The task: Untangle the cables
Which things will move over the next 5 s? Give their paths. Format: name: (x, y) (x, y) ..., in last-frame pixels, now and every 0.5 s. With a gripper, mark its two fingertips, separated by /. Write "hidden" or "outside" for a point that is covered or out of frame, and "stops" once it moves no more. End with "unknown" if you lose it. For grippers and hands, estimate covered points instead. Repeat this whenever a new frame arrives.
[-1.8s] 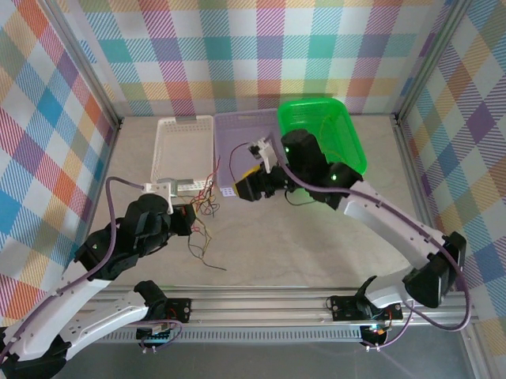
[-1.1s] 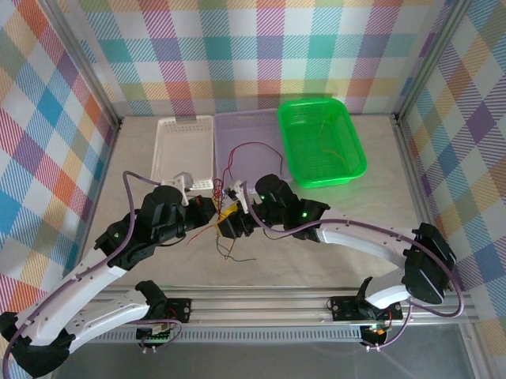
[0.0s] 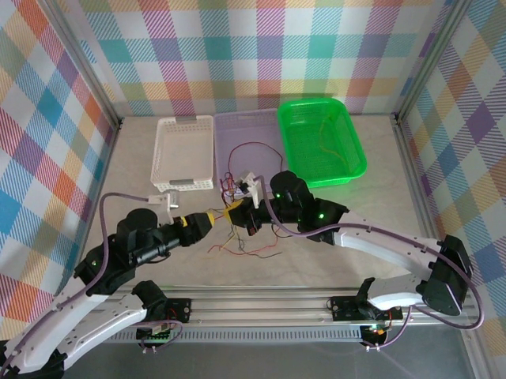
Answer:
long red cable: (229, 199) (229, 202) (230, 205) (229, 206) (229, 208) (229, 209) (229, 211) (228, 214) (227, 219) stops
yellow cable: (228, 226) (224, 228) (224, 232) (224, 235) (225, 236) (226, 237) (226, 236) (230, 236) stops
black cable: (243, 228) (240, 230) (239, 234) (235, 235) (236, 235) (238, 234) (239, 234) (241, 238) (243, 243) stops
black cable: (233, 201) (233, 203) (234, 205) (232, 206) (232, 207) (232, 207) (233, 207) (233, 212) (233, 220) stops
robot's left gripper: (202, 218)/(213, 216) (216, 225)/(224, 223) (220, 222)/(228, 222) (214, 219)/(223, 222) (220, 219)/(227, 222) (229, 223)/(232, 225) (232, 224)/(233, 225) (231, 222)/(231, 222) (230, 219)/(230, 219) stops
robot's right gripper: (225, 213)/(225, 212) (226, 212)/(227, 212) (226, 214)/(226, 214) (226, 218)/(226, 217) (227, 220)/(227, 219) (230, 220)/(230, 219) (231, 218)/(231, 218) (233, 216)/(234, 215) (235, 217)/(239, 212) (233, 226)/(239, 222) (230, 221)/(230, 220)

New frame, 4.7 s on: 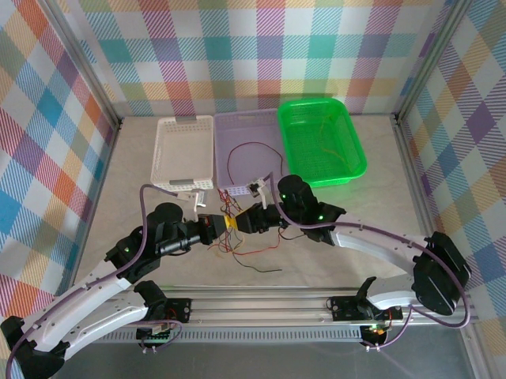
red cable: (256, 246) (257, 246) (259, 246) (263, 246) (263, 246) (263, 246) (263, 246) (263, 246) (266, 243) (274, 230) (275, 174)
long red cable: (227, 219) (225, 219) (262, 214) (310, 208) (315, 194) (320, 180) (338, 174) (346, 172) (344, 178) (347, 186) (337, 197)
yellow cable: (231, 237) (235, 234) (269, 221) (310, 205) (321, 195) (331, 185) (347, 180) (355, 177) (354, 180) (354, 190) (345, 197)
black cable: (243, 243) (242, 243) (275, 237) (317, 231) (334, 203) (350, 174) (354, 166) (355, 162) (354, 167) (357, 177) (347, 186)
black cable: (232, 220) (231, 221) (253, 219) (281, 217) (297, 204) (313, 192) (333, 198) (341, 203) (338, 209) (341, 217) (327, 223)
robot's left gripper: (229, 219)/(229, 219) (225, 220)/(225, 220) (214, 221)/(214, 221) (217, 218)/(218, 218) (246, 229)/(253, 230) (261, 243)/(271, 249) (273, 247)/(283, 254) (280, 243)/(292, 251) (279, 242)/(288, 249) (280, 237)/(280, 237) (268, 183)/(268, 183)
robot's right gripper: (231, 222)/(235, 219) (235, 220)/(235, 220) (302, 186)/(302, 186) (324, 191)/(324, 191) (330, 177)/(330, 177) (356, 136)/(357, 136) (385, 116)/(385, 116) (386, 120)/(386, 120) (388, 126)/(388, 126) (387, 141)/(387, 141) (373, 154)/(373, 154)

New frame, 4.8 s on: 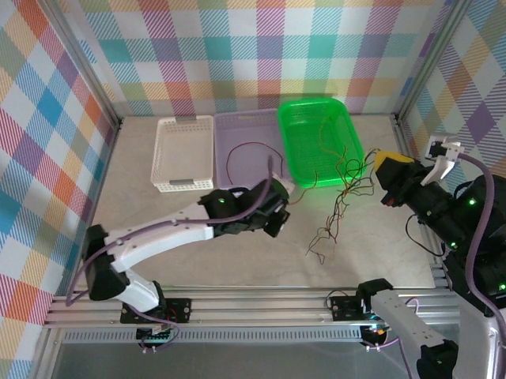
red cable: (286, 205) (259, 128) (259, 109) (255, 132) (252, 155) (254, 161) (258, 156) stops
long red cable: (341, 193) (332, 201) (327, 199) (325, 202) (322, 206) (319, 207) (313, 207) (297, 206) (287, 211) (278, 215) (247, 201)
yellow cable: (348, 195) (341, 201) (335, 202) (333, 204) (330, 207) (327, 208) (323, 207) (315, 207) (311, 205) (307, 203) (304, 202)
black cable: (350, 184) (342, 190) (338, 189) (334, 193) (330, 197) (327, 198) (321, 199) (310, 201) (308, 201) (307, 201) (312, 197)
black cable: (330, 222) (323, 225) (320, 223) (318, 227) (316, 230) (314, 232) (312, 232) (305, 232) (303, 230) (300, 229) (279, 207)
robot's left gripper: (279, 213)/(279, 213) (261, 139)/(261, 139) (262, 111)/(262, 111) (267, 138)/(267, 138) (265, 159)/(265, 159) (260, 158)/(268, 155) (253, 138)/(272, 130) (270, 183)/(286, 178) (272, 198)/(286, 193) (278, 200)/(279, 200) (217, 171)/(217, 171)
robot's right gripper: (378, 152)/(379, 152) (365, 157)/(365, 157) (358, 159)/(359, 159) (354, 166)/(355, 166) (351, 168)/(351, 168) (350, 168)/(350, 168) (340, 168)/(340, 168) (321, 170)/(321, 170) (318, 175)/(318, 175) (323, 177)/(323, 177) (349, 177)/(349, 177)

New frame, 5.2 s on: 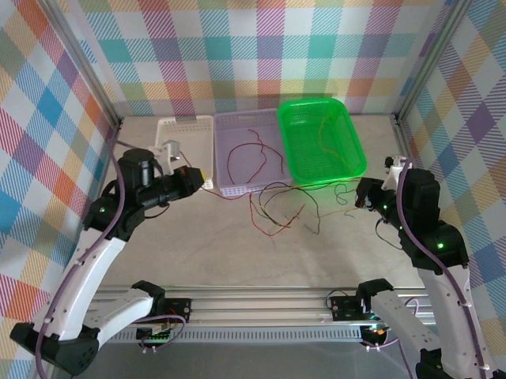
long red cable: (245, 201) (212, 189) (198, 192) (180, 195) (173, 200) (185, 205) (195, 211) (210, 212) (221, 203) (223, 202) (208, 206)
yellow cable: (311, 201) (324, 196) (328, 200) (329, 202) (328, 204) (327, 205) (304, 216) (269, 234) (269, 234) (271, 231) (282, 223)
black cable: (315, 199) (326, 200) (323, 202) (321, 201) (323, 201) (325, 205) (316, 217) (308, 230) (314, 227) (315, 226) (324, 225)
black cable: (280, 203) (278, 192) (277, 195) (275, 195) (272, 195) (274, 203) (269, 215) (263, 228) (264, 226) (266, 225) (274, 223)
robot's left gripper: (203, 174)/(204, 174) (168, 169)/(169, 169) (138, 165)/(138, 165) (99, 172)/(100, 172) (89, 174)/(90, 174) (127, 178)/(127, 178) (158, 176)/(159, 176) (196, 179)/(197, 179) (206, 167)/(207, 167) (208, 167)/(208, 167) (176, 163)/(177, 163)
robot's right gripper: (362, 180)/(362, 180) (385, 185)/(385, 185) (390, 187)/(391, 188) (394, 188)/(395, 188) (399, 189)/(399, 189) (414, 186)/(415, 187) (362, 194)/(363, 194) (301, 203)/(317, 199) (246, 239)/(259, 222) (234, 240)/(244, 228) (278, 216)/(278, 216)

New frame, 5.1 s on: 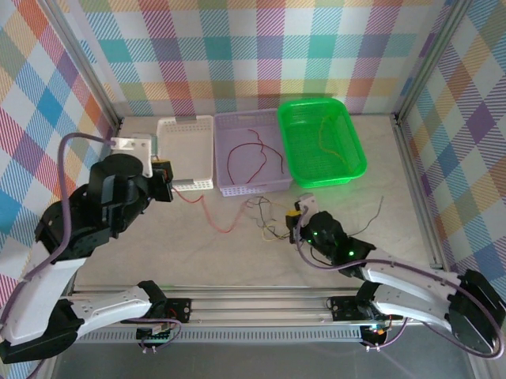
long red cable: (204, 207) (182, 193) (217, 184) (247, 144) (254, 146) (254, 152) (247, 148) stops
yellow cable: (285, 221) (307, 221) (303, 220) (304, 219) (309, 216) (319, 215) (319, 214) (319, 214) (317, 201) (308, 194) (298, 193)
black cable: (327, 225) (310, 225) (308, 223) (306, 223) (306, 224) (306, 224) (306, 224) (306, 224) (312, 233) stops
black cable: (276, 222) (281, 230) (276, 241) (277, 240) (277, 239) (278, 235) (278, 235) (278, 235) (276, 242) (270, 248) (267, 247)
robot's left gripper: (168, 162)/(168, 163) (155, 158)/(155, 158) (189, 142)/(190, 142) (232, 108)/(233, 108) (247, 119)/(247, 119) (246, 149)/(246, 150) (246, 155)/(251, 157) (242, 145)/(259, 150) (242, 147)/(265, 147) (289, 194)/(300, 203) (296, 208)/(306, 219)
robot's right gripper: (287, 214)/(287, 214) (320, 210)/(320, 210) (309, 215)/(309, 215) (312, 211)/(313, 211) (316, 210)/(316, 210) (319, 212)/(319, 212) (320, 212)/(320, 211) (321, 211)/(321, 211) (323, 189)/(323, 189) (304, 173)/(304, 173) (296, 173)/(296, 172)

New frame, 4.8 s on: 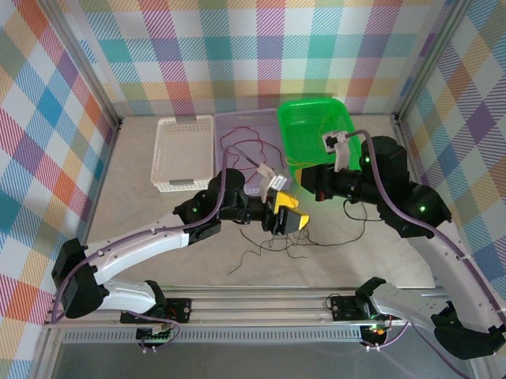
yellow cable: (299, 193) (296, 193) (293, 187) (289, 181) (286, 178) (284, 178) (270, 173) (214, 148) (159, 123) (180, 87) (239, 47)
black cable: (311, 235) (311, 235) (306, 230) (302, 225) (300, 223) (300, 223) (302, 224) (311, 225) (321, 226) stops
black cable: (267, 247) (267, 246) (267, 241) (266, 235) (264, 232) (264, 232) (266, 233) (275, 235) (284, 238) stops
robot's left gripper: (298, 204)/(307, 218) (298, 206)/(304, 211) (292, 201)/(292, 201) (280, 178)/(280, 178) (278, 178)/(278, 178) (277, 178)/(277, 178) (260, 173)/(260, 173) (194, 146)/(194, 146) (147, 125)/(148, 125) (169, 91)/(169, 91) (232, 49)/(232, 49)
robot's right gripper: (296, 173)/(297, 173) (293, 176)/(294, 176) (299, 185)/(306, 184) (296, 218)/(312, 214) (289, 225)/(302, 222) (276, 222)/(287, 219) (293, 215)/(294, 215) (327, 219)/(327, 220) (339, 226)/(339, 226) (336, 227)/(336, 228) (334, 225)/(334, 225)

